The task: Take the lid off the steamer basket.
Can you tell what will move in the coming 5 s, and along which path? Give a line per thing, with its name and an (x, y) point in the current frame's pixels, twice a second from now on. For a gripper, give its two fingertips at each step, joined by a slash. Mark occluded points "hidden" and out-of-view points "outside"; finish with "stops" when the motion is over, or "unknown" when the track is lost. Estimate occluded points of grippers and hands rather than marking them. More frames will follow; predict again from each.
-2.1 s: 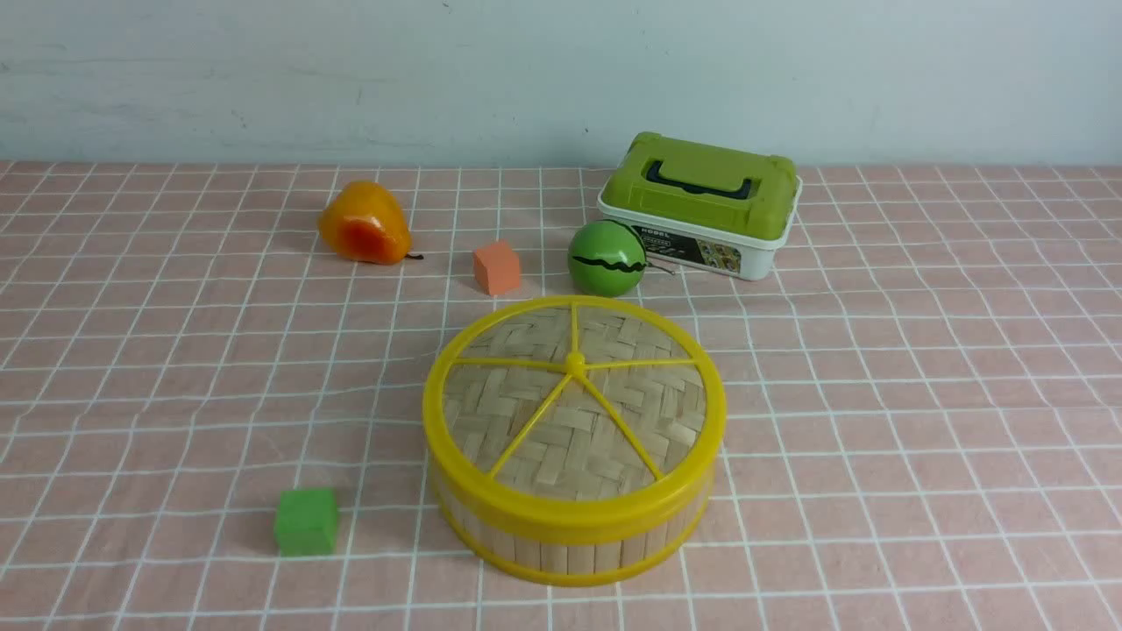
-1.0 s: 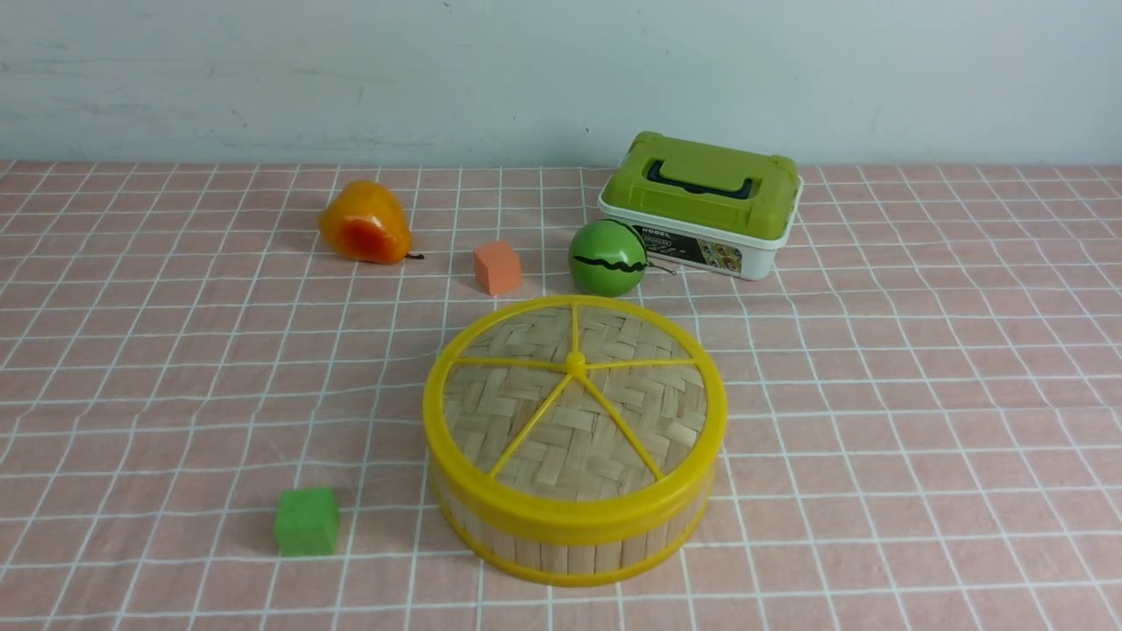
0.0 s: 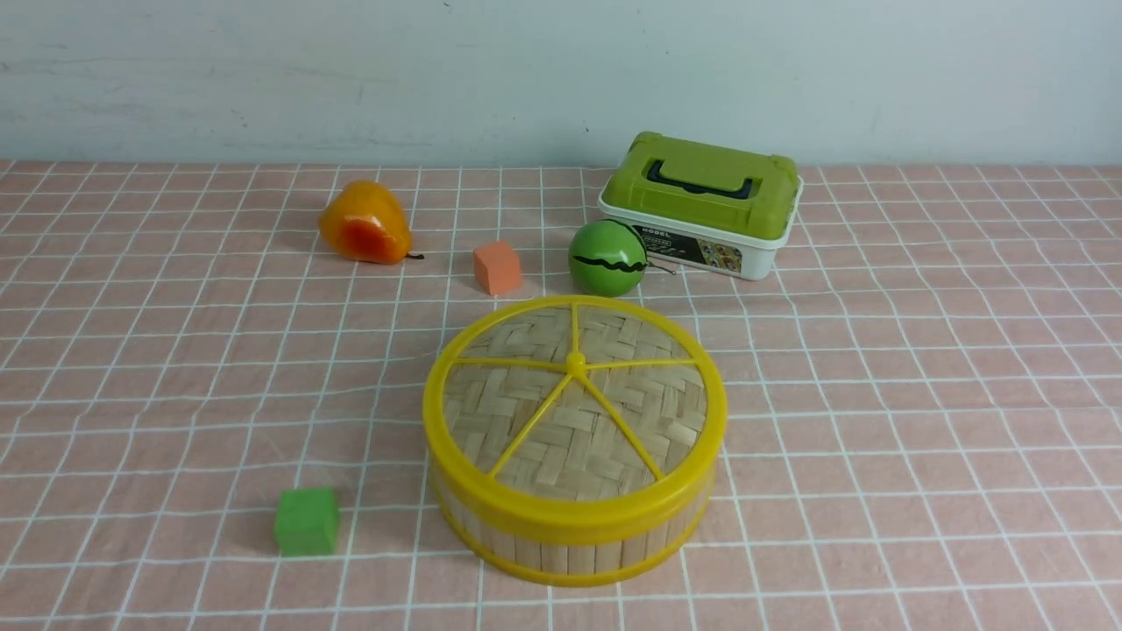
yellow-rimmed woven steamer lid: (575, 410) (575, 410) (575, 410) (575, 410) (575, 410) (575, 410) (575, 410) (685, 366) (891, 283) (924, 395) (911, 448)
robot's right gripper: outside outside (1085, 414)/(1107, 403) (787, 338)/(805, 323) (581, 335)/(621, 309) (527, 353)/(567, 334) (541, 361)/(560, 351) (553, 335)/(563, 329) (816, 159)/(829, 152) (915, 353)/(928, 352) (881, 409)/(898, 407)

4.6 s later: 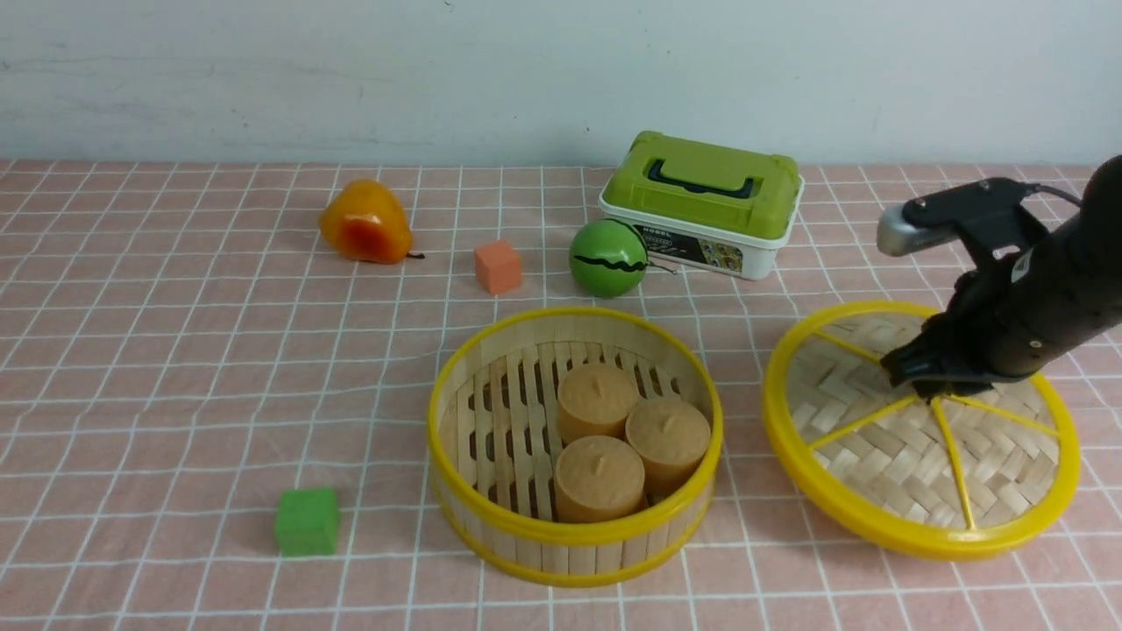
yellow-rimmed woven steamer lid: (922, 428) (908, 453) (903, 463) stops
robot's right gripper: (904, 366)/(916, 365) (878, 408)/(900, 406) (956, 278)/(1004, 276) outside outside outside outside outside outside stops

